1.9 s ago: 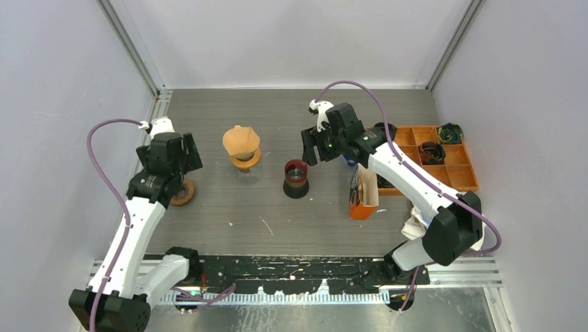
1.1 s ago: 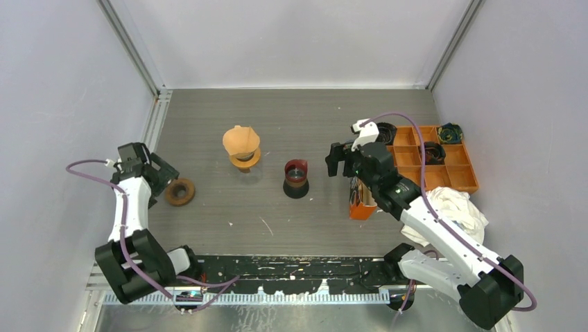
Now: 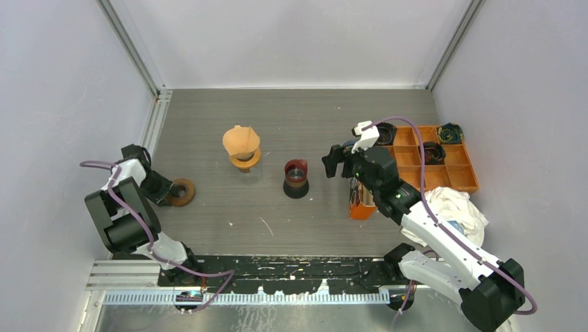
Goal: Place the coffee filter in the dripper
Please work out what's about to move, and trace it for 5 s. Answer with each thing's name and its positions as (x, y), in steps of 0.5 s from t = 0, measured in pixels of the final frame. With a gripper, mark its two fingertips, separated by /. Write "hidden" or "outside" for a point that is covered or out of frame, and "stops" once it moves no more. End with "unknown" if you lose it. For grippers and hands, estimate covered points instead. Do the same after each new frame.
wooden ring holder: (180, 192) (178, 185) (175, 168) (193, 165) (215, 171) (238, 180) (260, 184) (275, 182) (280, 184) stops
dark red glass carafe: (296, 179) (296, 179) (296, 179) (296, 179) (291, 184) (284, 196) stops
robot's left gripper: (171, 204)/(176, 197) (166, 198)/(172, 192) (162, 177)/(167, 171) (181, 169)/(188, 164) (204, 177)/(211, 174) (225, 183)/(233, 182) (244, 185)/(253, 185) (262, 180)/(271, 181) (265, 182)/(273, 183) (264, 182)/(277, 184) (260, 179)/(280, 182)
robot's right gripper: (324, 158)/(349, 152) (313, 163)/(336, 156) (300, 167)/(321, 160) (292, 169)/(310, 163) (284, 181)/(299, 174) (279, 195)/(294, 186) (298, 177)/(319, 168) (314, 179)/(337, 173) stops

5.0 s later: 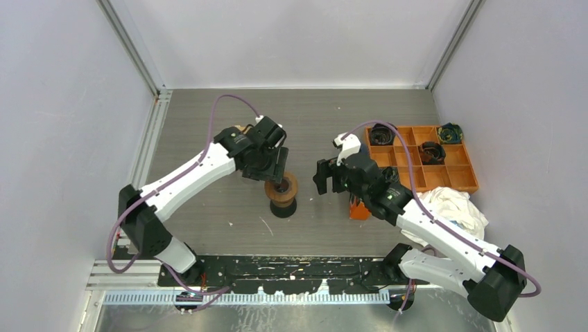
blue ribbed dripper: (355, 153) hidden (355, 153) (355, 153) hidden hidden hidden (307, 160) (293, 167) (283, 174) (281, 176)
robot's left gripper: (260, 179)/(280, 182) (234, 171)/(261, 172) (197, 179)/(227, 178) (178, 181)/(209, 178) (173, 181)/(204, 177) stops
robot's right gripper: (315, 177)/(339, 169) (322, 160)/(347, 153) (334, 156)/(355, 151) (338, 158)/(352, 153) (344, 154)/(346, 154) (342, 149)/(344, 148) (320, 150)/(321, 149) (301, 164)/(302, 163) (281, 179)/(282, 178) (274, 185)/(275, 184) (273, 188)/(274, 186)

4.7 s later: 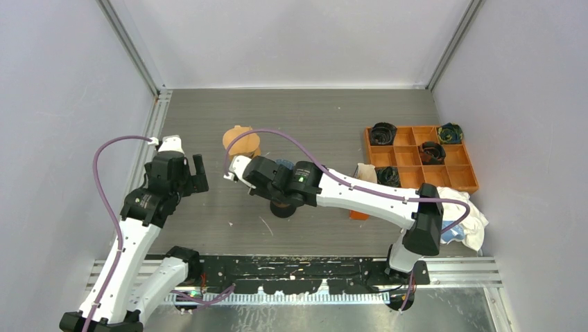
robot's left gripper: (170, 184)/(201, 178) (170, 184)/(201, 178) (172, 183)/(203, 178) (191, 184)/(218, 177) (218, 181)/(236, 172) (240, 174)/(255, 166) (257, 175)/(265, 171) (263, 177)/(268, 175) stops
robot's right gripper: (274, 187)/(274, 185) (274, 189)/(275, 186) (271, 194)/(277, 182) (274, 186)/(285, 168) (293, 170)/(307, 160) (292, 172)/(301, 166) (293, 174)/(298, 171) (293, 174)/(296, 172) stops

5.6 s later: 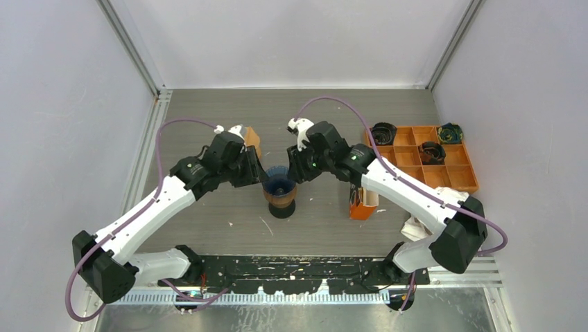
brown paper coffee filter: (363, 188) (363, 188) (363, 188) (363, 188) (363, 188) (363, 188) (363, 188) (363, 188) (363, 188) (363, 178) (357, 158)
robot's left gripper: (256, 179)/(267, 176) (242, 174)/(265, 170) (220, 172)/(248, 169) (218, 171)/(246, 169) (220, 170)/(248, 169) (221, 169)/(249, 168) (222, 169)/(250, 168) (223, 169)/(252, 168) (225, 170)/(253, 168) (230, 165)/(258, 164) (246, 155)/(272, 155)
robot's right gripper: (289, 175)/(296, 171) (303, 163)/(318, 156) (339, 164)/(357, 161) (362, 173)/(373, 173) (364, 182)/(372, 182) (363, 186)/(370, 187) (362, 188)/(369, 188) (363, 186)/(367, 187) (367, 185)/(367, 185) (368, 171)/(368, 171) (364, 143)/(365, 143)

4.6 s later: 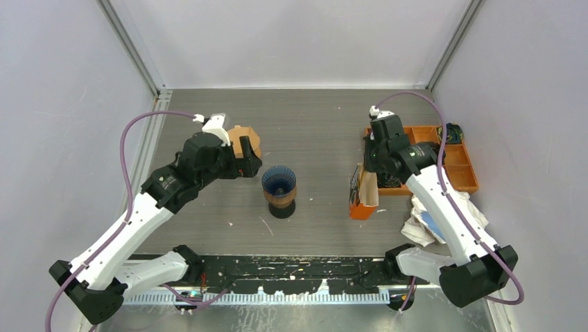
brown paper coffee filter: (363, 174) (355, 152) (326, 150) (306, 149) (304, 146) (304, 146) (301, 144) (297, 146) (292, 148) stops
robot's left gripper: (233, 161)/(261, 161) (250, 154)/(276, 154) (268, 151)/(295, 154) (277, 149)/(305, 151) (281, 145)/(308, 145) (277, 145)/(303, 146) (274, 144)/(296, 145) (286, 145)/(289, 145) (284, 146)/(285, 146) (283, 145)/(284, 145) (279, 144)/(279, 143)
robot's right gripper: (368, 164)/(368, 164) (360, 142)/(361, 142) (330, 141)/(331, 141) (310, 138)/(310, 138) (306, 137)/(307, 137) (305, 137)/(306, 137) (305, 135)/(306, 135) (305, 137)/(305, 137) (304, 138)/(310, 137) (298, 145)/(308, 142) (302, 146)/(305, 146)

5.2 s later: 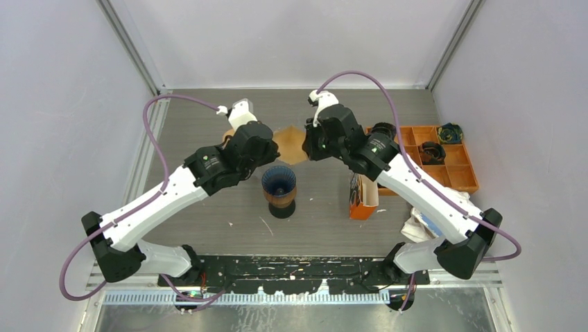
brown paper coffee filter: (290, 146) (286, 152) (285, 161) (286, 170) (283, 174) stops
robot's left gripper: (275, 145)/(276, 144) (269, 152)/(269, 152) (266, 167)/(270, 166) (263, 178)/(275, 176) (260, 183)/(272, 181) (254, 181)/(267, 178) (250, 183)/(267, 180) (250, 186)/(270, 183) (249, 186)/(272, 183) (250, 185)/(273, 182) (250, 190)/(273, 187)
robot's right gripper: (304, 146)/(305, 146) (301, 148)/(302, 147) (299, 163)/(300, 162) (296, 173)/(297, 172) (292, 177)/(294, 177) (292, 177)/(297, 174) (292, 174)/(299, 171) (293, 176)/(301, 173) (289, 174)/(302, 168) (282, 171)/(297, 163) (283, 174)/(297, 166)

